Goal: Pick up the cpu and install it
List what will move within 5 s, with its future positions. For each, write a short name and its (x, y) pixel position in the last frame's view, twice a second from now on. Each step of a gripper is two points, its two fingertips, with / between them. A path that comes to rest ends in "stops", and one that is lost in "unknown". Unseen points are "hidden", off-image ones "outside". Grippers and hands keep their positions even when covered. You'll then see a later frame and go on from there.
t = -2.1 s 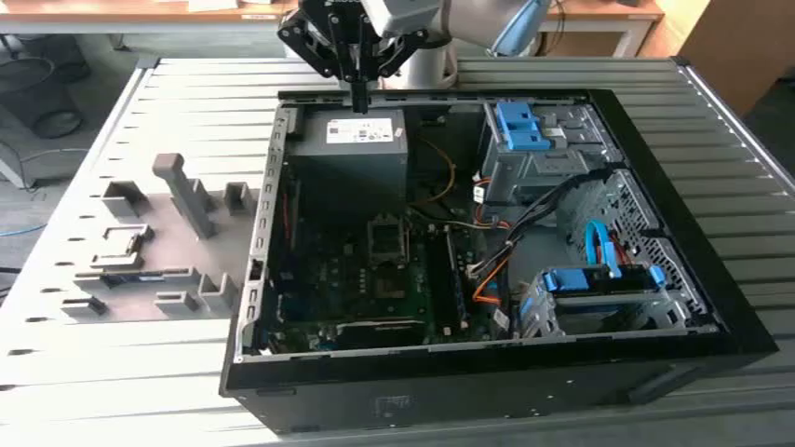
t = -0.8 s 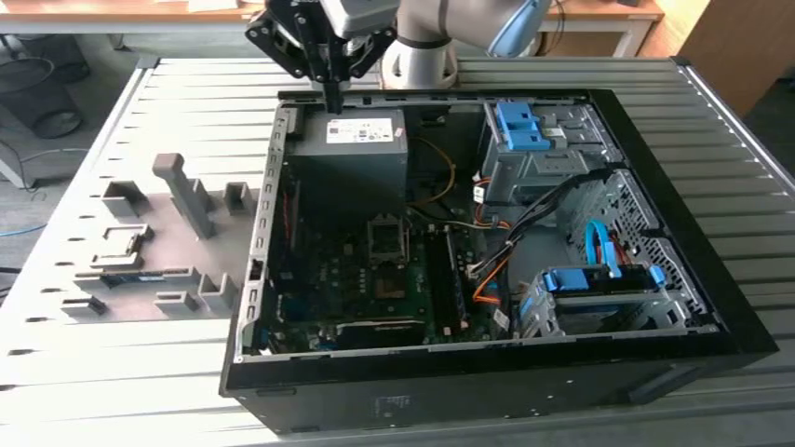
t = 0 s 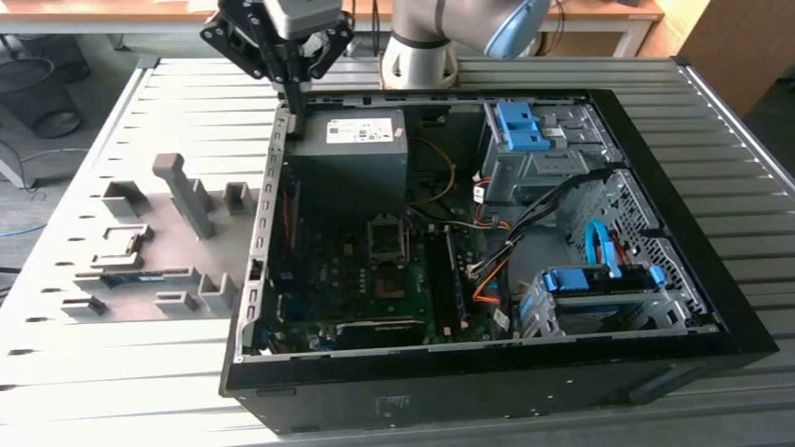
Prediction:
gripper: (299, 111)/(299, 111) (276, 112)/(276, 112) (253, 113)/(253, 113) (230, 114)/(230, 114) (207, 116)/(207, 116) (184, 117)/(184, 117) (160, 118)/(160, 118) (137, 119)/(136, 119) (113, 121)/(113, 121) (89, 122)/(88, 122) (65, 124)/(65, 124)

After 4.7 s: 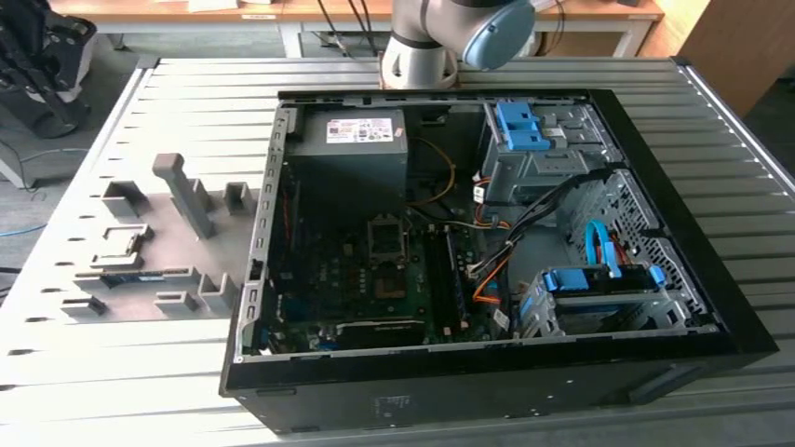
gripper: (79, 123)/(79, 123) (57, 124)/(57, 124) (47, 129)/(47, 129) (51, 132)/(51, 132) (60, 135)/(60, 135) (65, 140)/(65, 140) (70, 146)/(70, 146) (76, 153)/(75, 153) (80, 159)/(80, 159) (85, 164)/(85, 164) (89, 170)/(89, 170)

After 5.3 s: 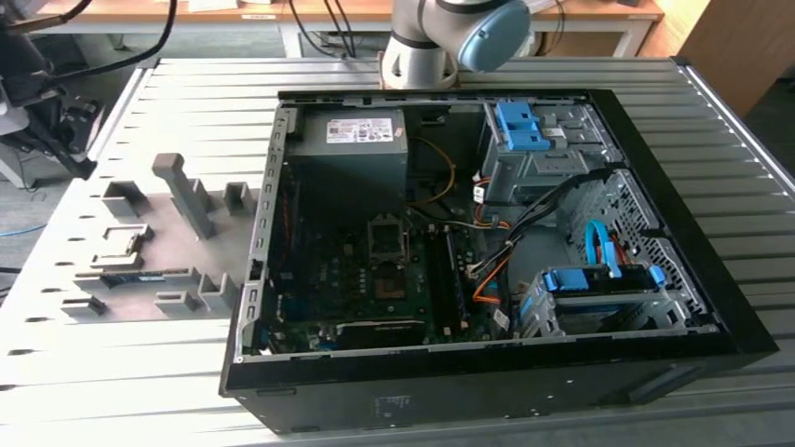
gripper: (88, 177)/(88, 177) (87, 188)/(87, 188) (91, 194)/(91, 194) (95, 199)/(95, 199) (99, 204)/(99, 204) (99, 204)/(99, 204) (99, 204)/(99, 204) (98, 204)/(98, 204) (87, 206)/(87, 206) (80, 208)/(80, 208) (80, 208)/(80, 208)

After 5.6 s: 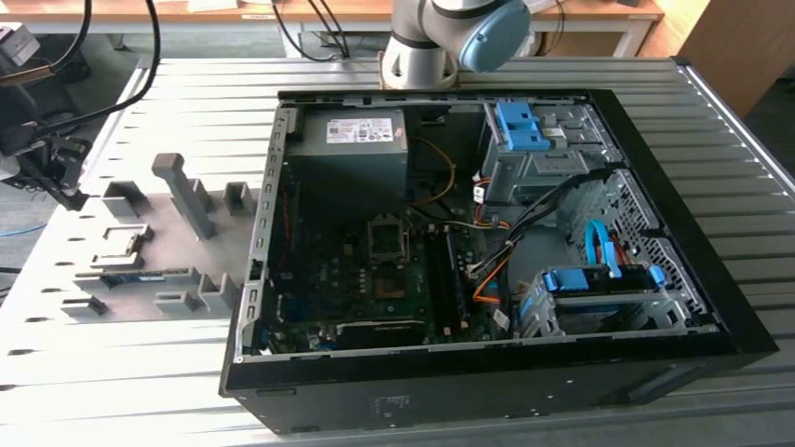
gripper: (80, 208)/(80, 208) (83, 208)/(77, 208) (91, 208)/(68, 208) (98, 207)/(60, 207) (101, 206)/(55, 206) (101, 206)/(56, 206) (103, 206)/(56, 208) (103, 205)/(56, 209) (104, 206)/(57, 210) (107, 209)/(60, 213) (109, 211)/(63, 215)

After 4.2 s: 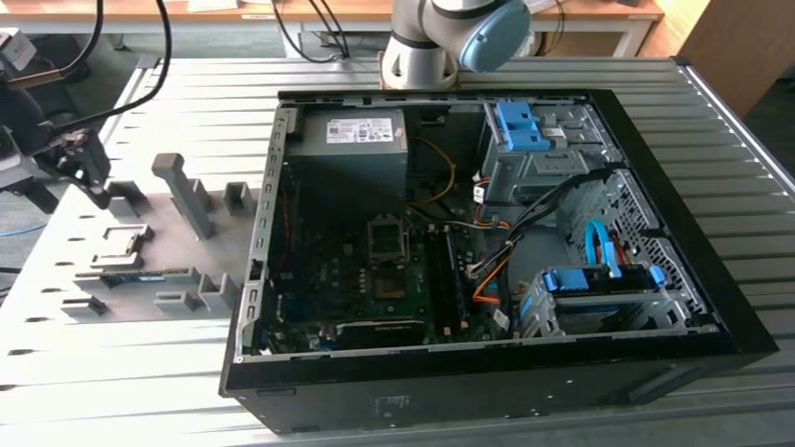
gripper: (105, 207)/(58, 211) (108, 210)/(62, 214) (110, 212)/(64, 216) (112, 215)/(66, 219) (115, 218)/(70, 223) (120, 222)/(75, 226) (128, 224)/(83, 229) (133, 228)/(89, 232) (135, 230)/(91, 235) (132, 234)/(87, 238) (129, 235)/(84, 238)

